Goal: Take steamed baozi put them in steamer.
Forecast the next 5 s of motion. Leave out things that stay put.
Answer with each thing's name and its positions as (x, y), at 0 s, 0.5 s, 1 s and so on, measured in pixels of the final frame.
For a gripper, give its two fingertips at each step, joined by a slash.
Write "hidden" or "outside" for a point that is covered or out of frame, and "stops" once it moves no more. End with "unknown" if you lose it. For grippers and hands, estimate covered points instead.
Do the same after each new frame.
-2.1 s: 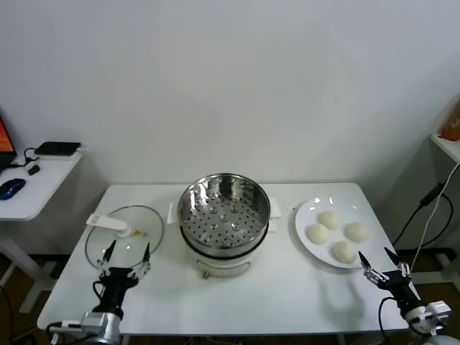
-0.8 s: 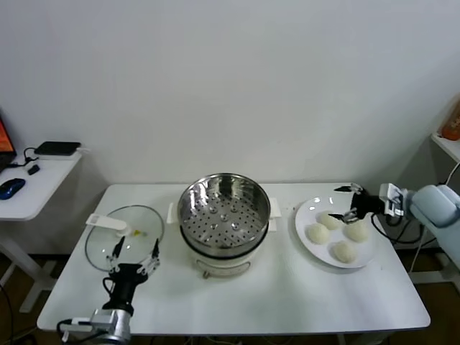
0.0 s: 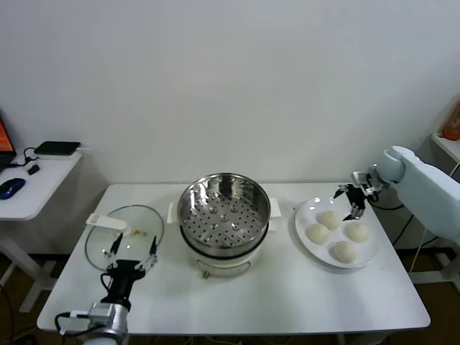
white steamed baozi: (330, 220) (330, 220) (330, 220) (330, 220) (330, 220) (330, 216) (318, 205) (285, 190) (252, 174) (228, 181) (226, 192)
robot's left gripper: (121, 230)/(153, 232) (116, 230)/(149, 232) (114, 232)/(147, 234) (114, 233)/(147, 234) (113, 234)/(146, 235) (112, 234)/(145, 235) (111, 233)/(145, 234) (111, 233)/(145, 235) (110, 232)/(144, 234) (103, 230)/(138, 232) (101, 231)/(136, 233)
robot's right gripper: (338, 197)/(347, 219) (330, 203)/(338, 224) (327, 207)/(334, 228) (329, 207)/(336, 228) (330, 210)/(336, 228) (331, 207)/(336, 225) (322, 186)/(331, 204) (286, 162)/(302, 177) (241, 158)/(261, 168) (220, 177)/(241, 183) (220, 186)/(241, 190)

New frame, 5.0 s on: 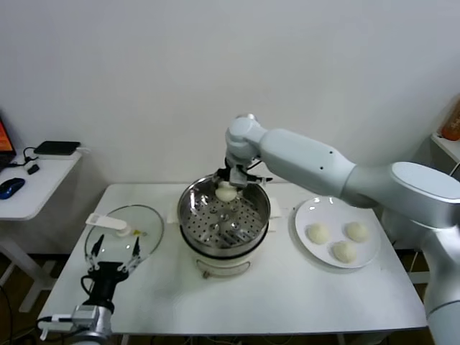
robot's right gripper: (220, 186)/(241, 190) (223, 191)/(243, 194) (220, 193)/(244, 197) (225, 188)/(250, 192) (263, 167)/(286, 184) (316, 178)/(326, 202) (327, 205)/(335, 228) (323, 216)/(331, 239) (319, 219)/(326, 241) (316, 221)/(323, 243) (317, 224)/(322, 241)

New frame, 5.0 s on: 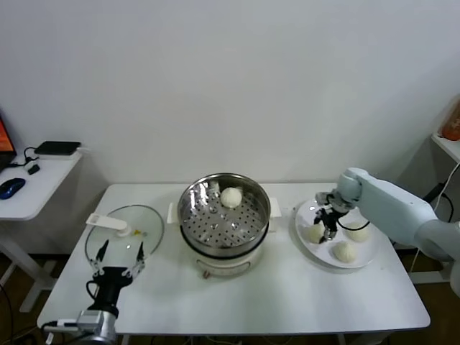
white steamed baozi: (317, 233) (316, 221) (293, 189) (242, 170) (212, 191) (205, 201) (204, 209) (203, 216) stops
robot's left gripper: (106, 236)/(140, 238) (106, 236)/(140, 238) (109, 235)/(143, 237) (107, 233)/(141, 235) (104, 232)/(139, 234) (104, 232)/(139, 234) (105, 233)/(139, 235) (105, 233)/(139, 235) (106, 232)/(141, 234) (112, 228)/(146, 230) (111, 228)/(146, 231)
robot's right gripper: (317, 224)/(322, 241) (315, 210)/(320, 227) (289, 178)/(292, 195) (240, 162)/(241, 180) (209, 184)/(211, 202) (204, 198)/(206, 216) (204, 203)/(207, 221) (205, 199)/(208, 221) (230, 185)/(237, 208) (303, 183)/(314, 207) (344, 212)/(357, 236)

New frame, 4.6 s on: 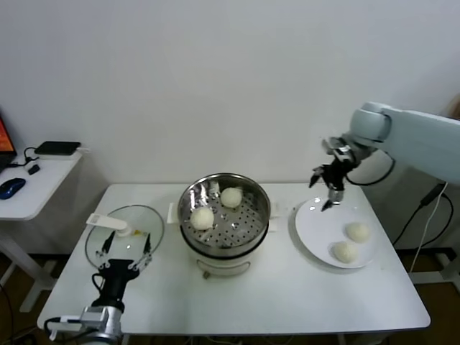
white steamed baozi: (345, 252) (345, 252) (345, 252) (345, 251) (345, 251) (336, 242) (311, 219) (285, 196) (263, 189) (245, 209) (228, 228)
robot's right gripper: (316, 187)/(327, 211) (348, 218)/(361, 242) (349, 233)/(362, 257) (343, 237)/(354, 260) (342, 238)/(352, 261) (343, 240)/(351, 259) (327, 218)/(339, 236) (290, 183)/(311, 195) (246, 185)/(269, 187) (221, 210)/(244, 208) (215, 226)/(238, 224)

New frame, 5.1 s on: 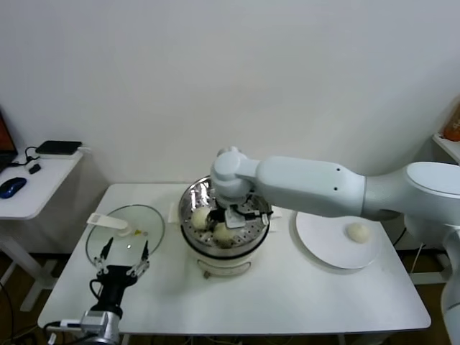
robot's left gripper: (110, 234)/(145, 237) (112, 234)/(146, 237) (112, 234)/(146, 237) (115, 233)/(149, 236) (117, 230)/(151, 234) (120, 228)/(154, 233) (120, 229)/(154, 233) (119, 233)/(153, 237) (120, 235)/(154, 239) stops
robot's right gripper: (215, 229)/(238, 227) (214, 237)/(237, 236) (210, 235)/(239, 233) (217, 213)/(246, 215) (266, 175)/(289, 193) (333, 177)/(345, 201) (363, 197)/(370, 220) (365, 213)/(372, 236) (359, 218)/(366, 240) (359, 219)/(365, 241) (359, 223)/(364, 240)

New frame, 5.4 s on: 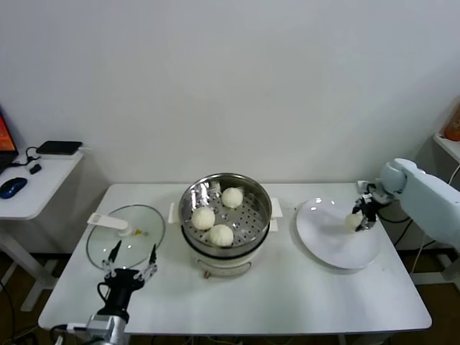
white steamed baozi: (354, 222) (326, 192) (282, 180) (250, 193) (249, 207) (251, 213) (250, 219) stops
robot's right gripper: (357, 215)/(360, 232) (333, 184)/(336, 201) (288, 168)/(291, 186) (251, 182)/(254, 200) (251, 195)/(254, 214) (254, 200)/(257, 219) (253, 199)/(257, 222) (254, 190)/(258, 214) (266, 176)/(267, 201) (281, 169)/(271, 193) (312, 168)/(290, 184)

